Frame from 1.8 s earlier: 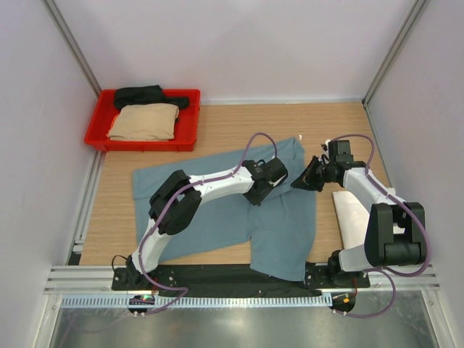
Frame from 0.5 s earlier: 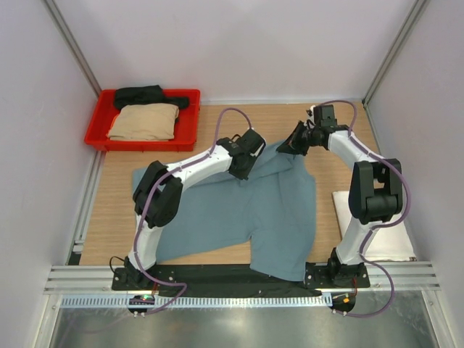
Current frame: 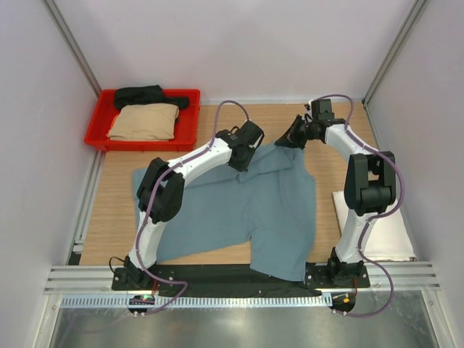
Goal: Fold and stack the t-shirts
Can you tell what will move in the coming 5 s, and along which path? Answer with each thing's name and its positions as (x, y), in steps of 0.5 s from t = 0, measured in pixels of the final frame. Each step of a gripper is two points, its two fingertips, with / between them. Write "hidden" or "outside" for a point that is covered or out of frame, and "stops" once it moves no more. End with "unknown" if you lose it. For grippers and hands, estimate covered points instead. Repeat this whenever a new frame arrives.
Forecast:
robot's left gripper: (239, 169)/(239, 169) (234, 170)/(234, 170) (225, 166)/(231, 168) (230, 176)/(232, 176) (240, 176)/(244, 176) (240, 180)/(242, 181) (233, 177)/(242, 178) (223, 170)/(232, 172) (225, 172)/(233, 175) (227, 173)/(232, 174) (232, 174)/(232, 174)
robot's right gripper: (277, 144)/(277, 144) (273, 145)/(273, 145) (275, 146)/(283, 152) (284, 160)/(287, 161) (284, 159)/(286, 160) (289, 161)/(290, 162) (281, 154)/(291, 157) (272, 151)/(280, 154) (268, 155)/(275, 158) (268, 160)/(272, 162) (272, 159)/(272, 159)

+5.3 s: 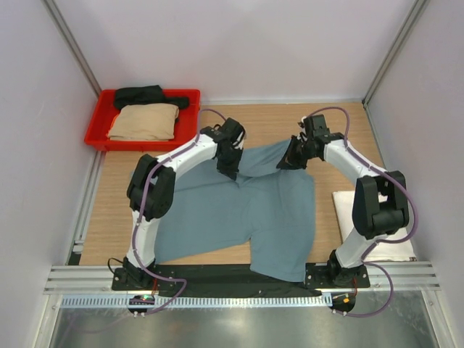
blue-grey t-shirt: (228, 210) (228, 209) (228, 209) (228, 210) (228, 210) (228, 211) (228, 208) (230, 200) stops
robot's left gripper: (236, 179)/(236, 179) (248, 193)/(248, 193) (248, 200)/(248, 201) (242, 202)/(248, 204) (192, 172)/(203, 172) (150, 178)/(158, 174) (155, 184)/(163, 180) (156, 174)/(166, 169) (145, 202)/(150, 197) (144, 246)/(148, 236) (143, 253)/(147, 242)
robot's right gripper: (278, 167)/(278, 167) (287, 186)/(287, 186) (292, 197)/(292, 197) (291, 204)/(299, 207) (290, 152)/(302, 158) (280, 145)/(288, 149) (279, 146)/(288, 151) (279, 141)/(293, 146) (289, 150)/(305, 155) (282, 183)/(298, 188) (276, 186)/(292, 190)

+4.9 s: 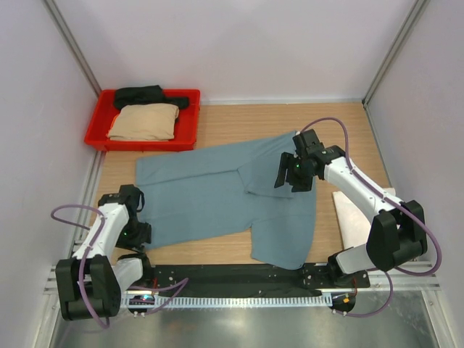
blue-grey t-shirt: (230, 198) (230, 198) (230, 198) (230, 198) (230, 198) (231, 195) (231, 189) (230, 184) (228, 181) (227, 178) (227, 175)
robot's left gripper: (143, 254)/(147, 243) (144, 255)/(147, 245) (143, 248)/(143, 248) (144, 248)/(144, 248) (145, 248)/(145, 248) (143, 245)/(143, 245) (141, 241)/(141, 241) (139, 232)/(139, 232) (135, 215)/(136, 215) (136, 203)/(136, 203) (137, 196)/(137, 196)
robot's right gripper: (276, 186)/(292, 190) (275, 187)/(291, 191) (295, 209)/(308, 216) (302, 243)/(315, 250) (307, 249)/(307, 249) (314, 225)/(314, 225) (313, 196)/(313, 196) (311, 179)/(311, 179) (307, 167)/(307, 167) (306, 160)/(306, 160) (304, 156)/(304, 156)

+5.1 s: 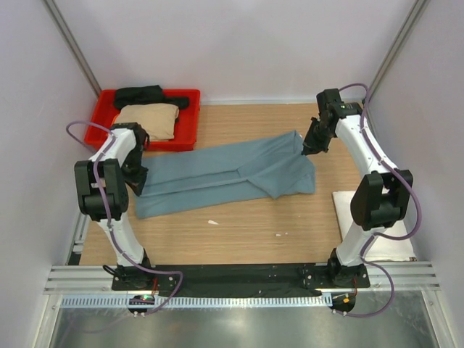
robot's left gripper: (138, 195)/(138, 195) (139, 188)/(139, 188) (141, 188)/(141, 188) (141, 188)/(141, 188) (133, 186)/(143, 178) (144, 199)/(149, 194) (150, 199)/(152, 197) (144, 216)/(146, 214) (133, 192)/(141, 185) (138, 187)/(145, 184) (139, 189)/(146, 186)
robot's right gripper: (304, 154)/(304, 154) (302, 152)/(302, 152) (300, 150)/(300, 150) (300, 150)/(300, 150) (295, 153)/(302, 158) (257, 153)/(269, 155) (232, 175)/(234, 175) (227, 183)/(229, 183) (253, 165)/(263, 167) (280, 163)/(292, 168) (283, 167)/(294, 172)

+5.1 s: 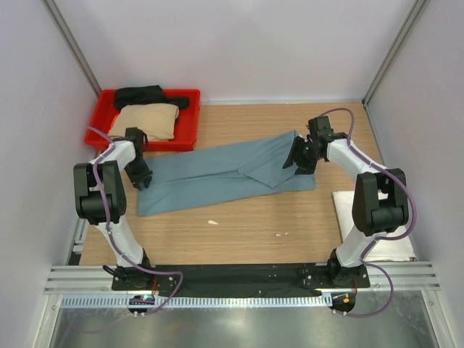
robot's right gripper: (284, 168)/(295, 173) (287, 167)/(298, 173) (289, 168)/(300, 174) (289, 169)/(300, 174) (289, 169)/(300, 175) (292, 170)/(302, 176) (298, 164)/(307, 169) (302, 162)/(306, 165) (302, 162)/(302, 162) (303, 136)/(303, 136) (293, 130)/(293, 130)

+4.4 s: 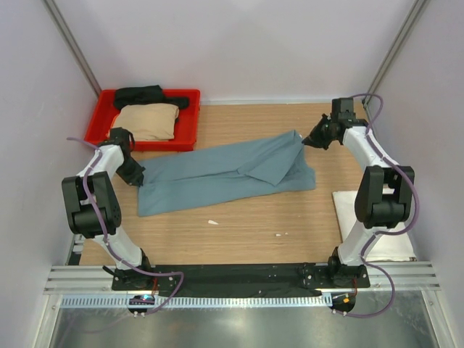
robot's left gripper: (140, 185)/(140, 185) (137, 185)/(137, 185) (136, 187)/(136, 187) (136, 190)/(136, 190) (135, 191)/(135, 191) (132, 192)/(136, 188) (134, 180)/(137, 178) (153, 189)/(153, 189) (145, 196)/(145, 196) (141, 197)/(141, 197) (153, 185)/(153, 184)
robot's right gripper: (304, 143)/(304, 143) (295, 131)/(296, 131) (287, 122)/(287, 122) (286, 121)/(286, 121) (285, 121)/(285, 121) (283, 126)/(283, 126) (283, 126)/(283, 126) (282, 125)/(282, 126) (281, 134)/(289, 139) (264, 154)/(272, 159) (266, 159)/(272, 163)

